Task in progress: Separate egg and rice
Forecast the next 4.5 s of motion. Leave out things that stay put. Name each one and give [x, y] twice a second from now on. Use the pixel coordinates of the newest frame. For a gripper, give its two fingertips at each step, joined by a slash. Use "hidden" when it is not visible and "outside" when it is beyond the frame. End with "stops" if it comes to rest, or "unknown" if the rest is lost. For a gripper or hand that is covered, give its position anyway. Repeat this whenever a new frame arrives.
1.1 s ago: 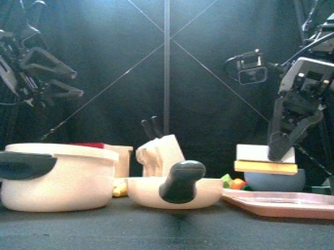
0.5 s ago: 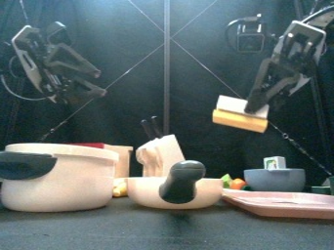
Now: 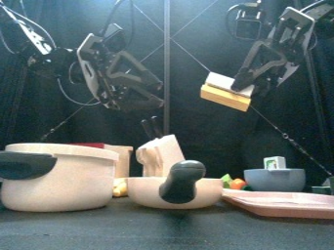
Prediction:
yellow toy egg slab: [225, 98] [223, 94] [222, 99] [222, 99] [223, 100] [223, 100] [222, 101] [221, 101] [219, 100] [217, 99]
robot's left gripper: [162, 98]/[158, 77] [187, 94]/[187, 75] [197, 95]/[199, 75] [204, 100]/[207, 80] [206, 99]/[210, 81] [207, 103]/[210, 85] [208, 100]/[211, 86] [206, 103]/[208, 90] [201, 102]/[204, 88] [196, 103]/[197, 89]
robot's right gripper: [236, 79]/[232, 97] [235, 76]/[230, 95] [233, 80]/[229, 98] [233, 80]/[229, 98] [233, 81]/[229, 99] [233, 81]/[229, 99] [233, 80]/[229, 99] [234, 82]/[230, 100] [236, 83]/[231, 102] [242, 84]/[237, 103]

